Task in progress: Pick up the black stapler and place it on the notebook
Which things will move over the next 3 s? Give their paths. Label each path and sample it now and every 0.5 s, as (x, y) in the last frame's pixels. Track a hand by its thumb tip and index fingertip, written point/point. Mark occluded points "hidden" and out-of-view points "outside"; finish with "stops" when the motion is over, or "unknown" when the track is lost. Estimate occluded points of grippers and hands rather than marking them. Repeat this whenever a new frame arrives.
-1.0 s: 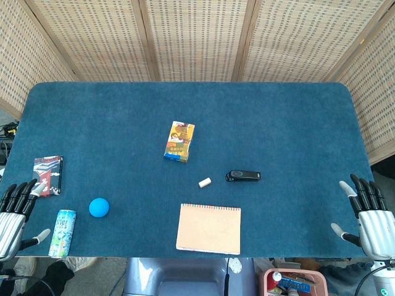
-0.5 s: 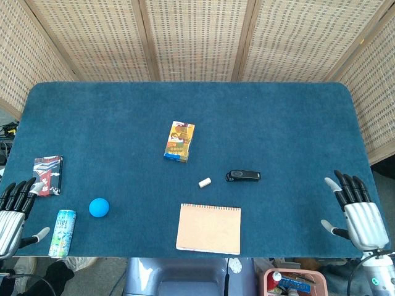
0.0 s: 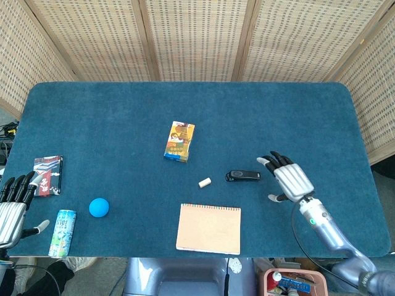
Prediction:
black stapler: (243, 176) (243, 176) (242, 175) (235, 182) (220, 213) (207, 227) (204, 231)
right robot hand: (269, 196)/(258, 159) (252, 187)/(243, 162) (248, 182)/(243, 163) (243, 188)/(237, 170) (230, 216)/(220, 199) (218, 228)/(204, 213) (214, 231)/(199, 216)

